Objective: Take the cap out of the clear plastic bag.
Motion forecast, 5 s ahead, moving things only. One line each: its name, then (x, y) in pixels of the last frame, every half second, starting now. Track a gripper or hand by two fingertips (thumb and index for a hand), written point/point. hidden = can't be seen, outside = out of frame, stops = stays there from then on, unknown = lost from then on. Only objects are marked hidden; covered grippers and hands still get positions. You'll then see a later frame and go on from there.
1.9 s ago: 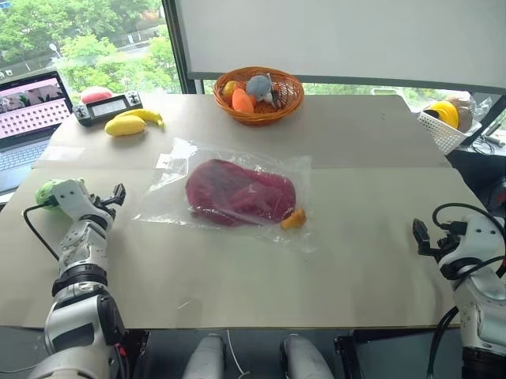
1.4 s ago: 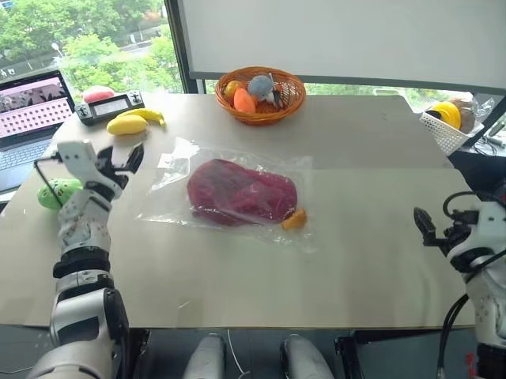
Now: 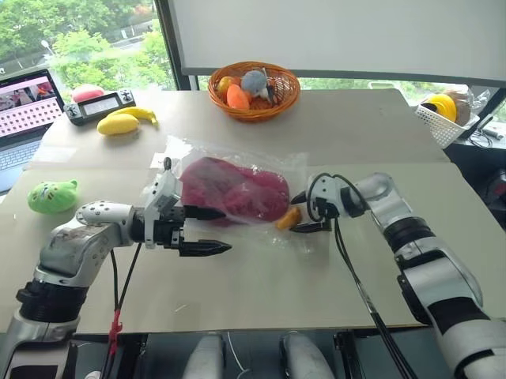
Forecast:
toy chicken drumstick: (289, 219) (289, 215) (298, 189) (363, 168) (396, 178) (398, 179) (394, 179) (398, 180) (398, 180) (404, 183) (410, 185)
left gripper: (226, 215)/(232, 246) (227, 213)/(234, 244) (229, 210)/(235, 241) (231, 211)/(237, 242) (232, 208)/(239, 239) (232, 188)/(241, 219) (232, 181)/(242, 212) (231, 190)/(240, 220) (229, 204)/(241, 233) (233, 210)/(244, 243) (256, 214)/(264, 251)
right gripper: (290, 202)/(289, 230) (293, 203)/(289, 225) (302, 183)/(294, 200) (364, 168)/(356, 177) (395, 179)/(387, 186) (397, 181)/(388, 188) (411, 176)/(385, 178) (443, 134)/(407, 133) (311, 205)/(297, 237) (316, 209)/(295, 232) (329, 212)/(306, 233)
human hand: outside outside outside (16, 67)/(51, 95) (13, 54)/(78, 128) (4, 78)/(60, 132) (0, 93)/(42, 130) outside outside outside outside

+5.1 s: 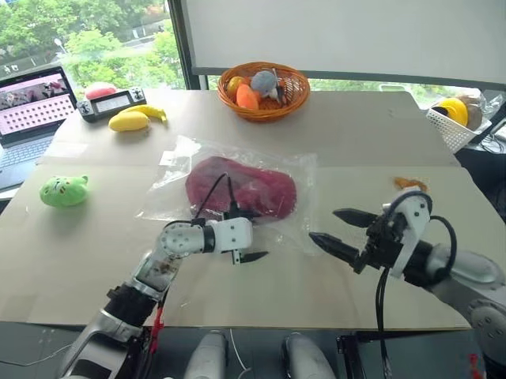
toy chicken drumstick: (411, 185) (411, 188) (411, 188) (404, 186) (404, 186) (404, 186) (404, 186) (400, 184) (396, 183) (403, 186) (406, 187)
dark red baseball cap: (240, 191) (244, 191) (244, 191) (225, 186) (187, 175) (178, 172) (178, 172) (174, 173) (171, 173) (177, 171) (179, 170)
clear plastic bag: (235, 193) (240, 192) (240, 191) (221, 186) (186, 173) (177, 174) (176, 178) (172, 180) (169, 181) (175, 179) (178, 175)
left gripper: (262, 215)/(269, 253) (283, 211)/(290, 246) (290, 221)/(292, 229) (254, 219)/(256, 222) (171, 211)/(172, 214) (157, 192)/(156, 228) (148, 201)/(153, 241) (127, 190)/(151, 217) (183, 189)/(202, 218) (187, 193)/(206, 223) (196, 201)/(216, 229)
right gripper: (332, 212)/(308, 234) (325, 227)/(302, 252) (321, 234)/(299, 262) (319, 232)/(298, 261) (317, 225)/(297, 253) (313, 222)/(295, 249) (311, 224)/(294, 250) stops

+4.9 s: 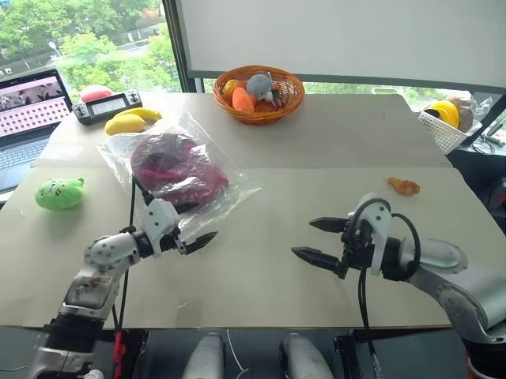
dark red baseball cap: (179, 171) (179, 165) (178, 163) (179, 163) (183, 163) (186, 167) (187, 168) (190, 169) (191, 169) (188, 168) (168, 165)
clear plastic bag: (178, 176) (178, 169) (177, 163) (178, 162) (182, 165) (185, 169) (187, 171) (189, 171) (191, 171) (187, 167) (168, 163)
left gripper: (198, 204)/(218, 232) (188, 190)/(208, 218) (182, 191)/(198, 210) (190, 199)/(198, 207) (210, 202)/(214, 205) (219, 214)/(221, 217) (222, 213)/(228, 227) (217, 203)/(229, 229) (212, 199)/(229, 227) (214, 208)/(216, 212) (164, 209)/(167, 212)
right gripper: (308, 223)/(291, 249) (311, 223)/(293, 248) (312, 223)/(293, 248) (313, 223)/(293, 247) (314, 222)/(295, 246) (317, 220)/(297, 243) (320, 219)/(300, 242) stops

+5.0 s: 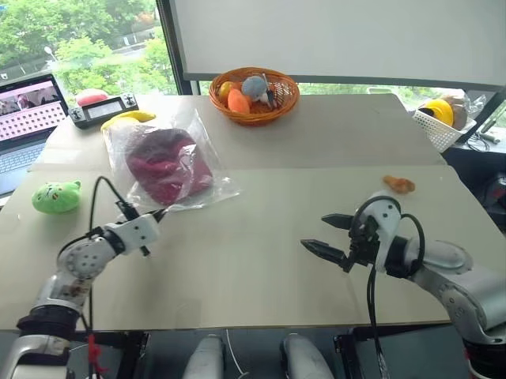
dark red baseball cap: (168, 165) (169, 164) (171, 165) (172, 165) (171, 164) (170, 163) (174, 164) (200, 171) (213, 176) stops
clear plastic bag: (168, 163) (169, 162) (170, 166) (172, 165) (171, 164) (169, 165) (173, 164) (191, 171) (206, 174) stops
left gripper: (164, 209)/(167, 212) (166, 203)/(170, 209) (166, 205)/(176, 223) (170, 186)/(183, 204) (168, 192)/(181, 208) (168, 185)/(179, 192) (179, 162)/(182, 169) (210, 162)/(213, 171) (223, 170)/(226, 179) (217, 169)/(220, 179) (217, 168)/(220, 178)
right gripper: (321, 219)/(300, 241) (315, 215)/(296, 238) (312, 218)/(293, 240) (312, 217)/(293, 239) (315, 216)/(296, 238) (300, 208)/(280, 231) (236, 186)/(216, 211) (224, 196)/(207, 224) (238, 186)/(220, 211) (245, 190)/(229, 214) (243, 184)/(228, 213)

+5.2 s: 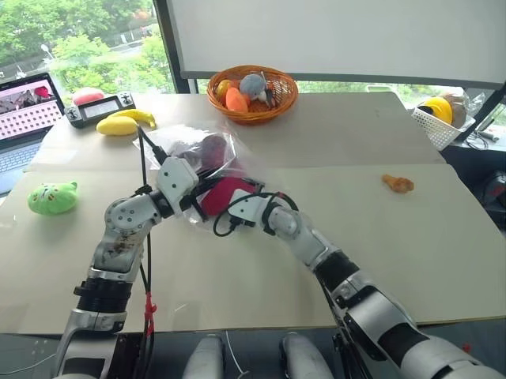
dark red baseball cap: (214, 174) (212, 170) (213, 173) (215, 181) (242, 165) (299, 115) (326, 98) (289, 137) (264, 190) stops
clear plastic bag: (206, 172) (207, 172) (209, 172) (211, 171) (212, 174) (210, 181) (210, 191) (218, 193) (224, 197) (221, 205) (219, 208)
left gripper: (219, 167)/(222, 177) (221, 168)/(224, 178) (221, 176)/(223, 184) (221, 186)/(222, 192) (220, 195)/(222, 200) (220, 208)/(221, 212) (203, 224)/(204, 227) (206, 230)/(206, 246) (210, 225)/(210, 257) (219, 238)/(215, 277) (134, 195)/(167, 194)
right gripper: (240, 179)/(225, 212) (231, 188)/(221, 204) (234, 196)/(231, 202) (244, 204)/(240, 210) (289, 176)/(285, 182) (381, 99)/(376, 107) (349, 85)/(345, 93) (310, 151)/(299, 167) (283, 212)/(266, 238) (302, 202)/(284, 220) (402, 184)/(369, 178)

